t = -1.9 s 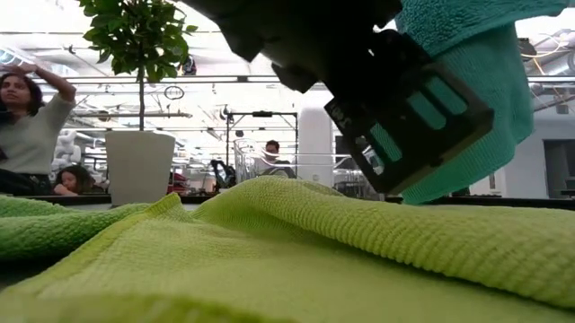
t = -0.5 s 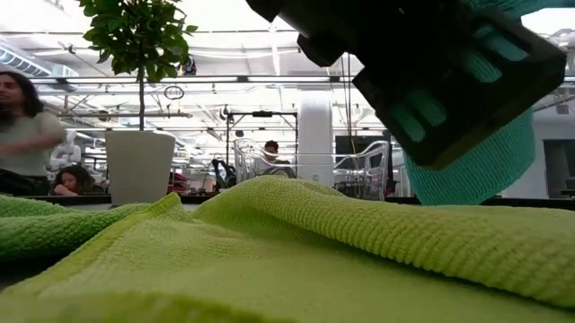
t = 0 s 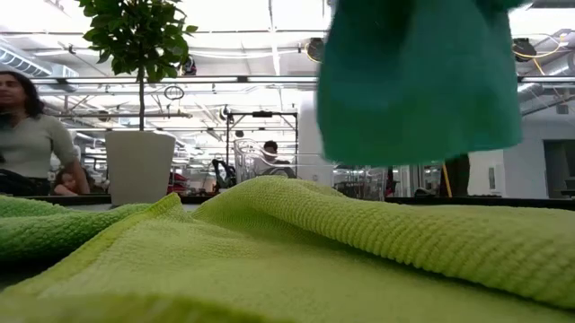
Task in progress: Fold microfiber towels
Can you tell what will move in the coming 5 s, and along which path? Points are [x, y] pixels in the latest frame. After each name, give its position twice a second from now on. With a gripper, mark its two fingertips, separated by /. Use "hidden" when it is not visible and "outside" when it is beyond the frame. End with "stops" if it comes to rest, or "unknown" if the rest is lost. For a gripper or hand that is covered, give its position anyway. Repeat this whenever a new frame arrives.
teal microfiber towel: [419, 76] [367, 79] [364, 114] [367, 139] [376, 152] [393, 159] [402, 161] stops
left gripper: outside outside [277, 47]/[273, 43] [264, 77]/[261, 69] [266, 106]/[264, 97] [284, 154]/[280, 144] [301, 172]/[306, 161] [315, 177]/[308, 151] [274, 179]/[274, 150] [322, 179]/[322, 149] [310, 203]/[318, 180]
right gripper: outside outside [474, 20]/[478, 9] [490, 56]/[495, 44] [497, 74]/[502, 61] [497, 72]/[502, 60] [491, 73]/[497, 59] [487, 74]/[492, 59] [486, 72]/[491, 57] stops

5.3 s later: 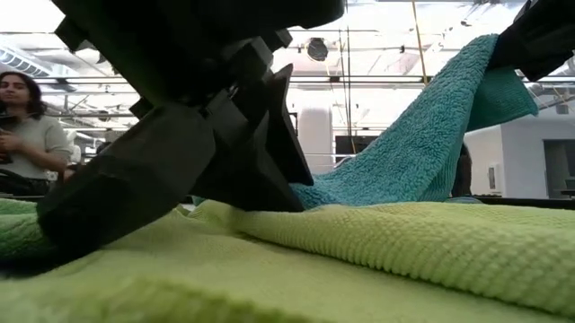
teal microfiber towel: [404, 159] [386, 147] [368, 135] [353, 131] [343, 141] [335, 149] [340, 155] [339, 160] [335, 163] [331, 170] [331, 170]
left gripper: [304, 211]/[314, 184] [300, 157]/[309, 137] [297, 104]/[304, 89] [283, 78]/[289, 66] [254, 93]/[260, 79] [220, 110]/[227, 92] [179, 128]/[186, 103] [181, 132]/[194, 102] [180, 118]/[199, 98] [183, 74]/[195, 68] [149, 99]/[161, 86]
right gripper: [485, 69]/[491, 55] [472, 61]/[477, 48] [458, 53]/[464, 42] [452, 58]/[457, 47] [455, 82]/[460, 71] [465, 106]/[470, 92] [494, 121]/[498, 106] [492, 131]/[496, 115] [478, 134]/[481, 118] [467, 138]/[471, 125] [468, 137]/[472, 124]

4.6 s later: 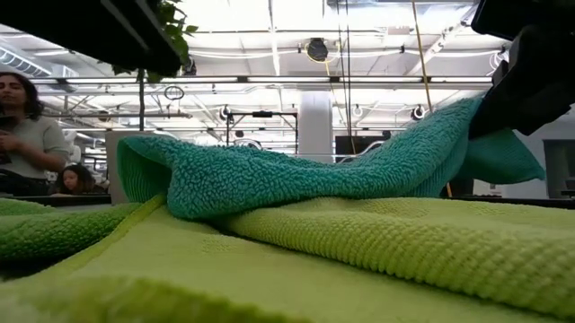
teal microfiber towel: [331, 170] [331, 170] [328, 170] [330, 168] [338, 164] [338, 152] [336, 138] [334, 124] [341, 128] [348, 132] [355, 136]
left gripper: [171, 76]/[181, 68] [144, 104]/[156, 91] [133, 113]/[126, 72] [174, 177]/[173, 146] [220, 157]/[231, 132] [248, 108]/[259, 88] [271, 57]/[280, 44] [295, 7]/[300, 0] [295, 25]/[300, 17] [296, 44]/[301, 35] [296, 62]/[301, 52]
right gripper: [468, 138]/[472, 125] [468, 137]/[472, 124] [461, 135]/[465, 122] [450, 121]/[454, 109] [447, 105]/[451, 93] [451, 102]/[454, 87] [456, 101]/[457, 84] [462, 100]/[460, 81] [463, 88]/[463, 70] [464, 75]/[467, 59] [465, 63]/[470, 48]

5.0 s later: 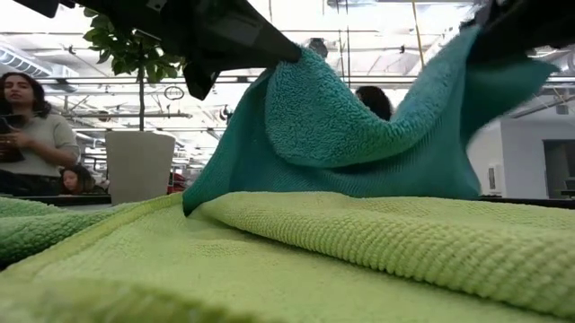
teal microfiber towel: [355, 136] [347, 147] [340, 157] [337, 168] [335, 180] [334, 182] [334, 182] [332, 184] [330, 186] stops
left gripper: [296, 62]/[301, 52] [283, 76]/[287, 67] [269, 91]/[273, 83] [247, 100]/[252, 92] [225, 109]/[231, 101] [209, 107]/[214, 99] [193, 102]/[199, 94] [218, 96]/[223, 84] [252, 90]/[257, 72] [254, 60]/[259, 41] [225, 91]/[231, 75]
right gripper: [465, 63]/[470, 48] [469, 104]/[469, 93] [473, 145]/[468, 138] [461, 154]/[456, 148] [450, 163]/[444, 157] [449, 154]/[443, 147] [451, 140]/[444, 131] [454, 135]/[449, 121] [457, 133]/[455, 113] [473, 132]/[465, 101] [480, 136]/[467, 102]

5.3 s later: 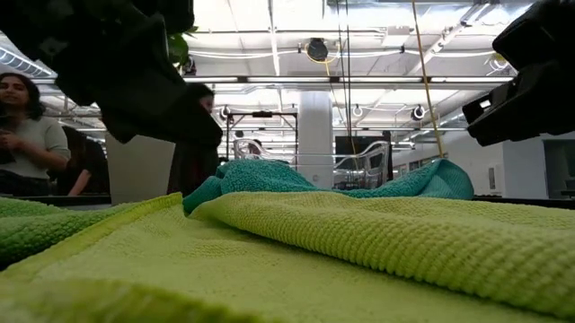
left gripper: [214, 149]/[222, 134] [222, 168]/[238, 145] [228, 188]/[248, 165] [229, 186]/[246, 166] [228, 186]/[244, 167] [228, 187]/[243, 167] [233, 184]/[247, 166] [251, 174]/[260, 164] [257, 175]/[265, 165] [263, 177]/[270, 167] [259, 182]/[267, 168]
right gripper: [473, 139]/[463, 109] [463, 157]/[457, 123] [453, 172]/[452, 135] [448, 168]/[450, 135] [448, 168]/[450, 135] [449, 168]/[450, 135] [450, 171]/[451, 137] [453, 171]/[454, 141] [465, 171]/[459, 143] [478, 170]/[465, 146] [475, 172]/[462, 146]

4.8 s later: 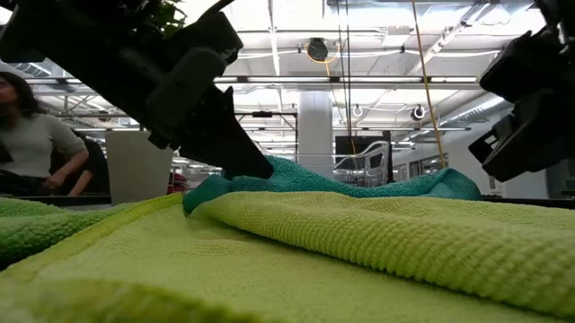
teal microfiber towel: [330, 188] [328, 188] [319, 189] [319, 189] [319, 190] [321, 190] [306, 167] [314, 149] [326, 137] [334, 132] [340, 130]
left gripper: [267, 179]/[273, 168] [248, 187]/[257, 168] [234, 183]/[250, 154] [216, 201]/[249, 188] [226, 198]/[257, 187] [269, 180]/[277, 171] [293, 103]/[299, 96] [293, 60]/[299, 52] [308, 34]/[313, 25] [318, 21]/[323, 13] [322, 17]/[326, 10]
right gripper: [485, 170]/[468, 148] [459, 175]/[454, 144] [446, 196]/[446, 160] [442, 196]/[442, 160] [442, 196]/[442, 160] [442, 196]/[442, 160] [438, 195]/[440, 154] [446, 152]/[442, 114] [440, 142]/[447, 103] [422, 128]/[438, 87] [390, 103]/[417, 61]

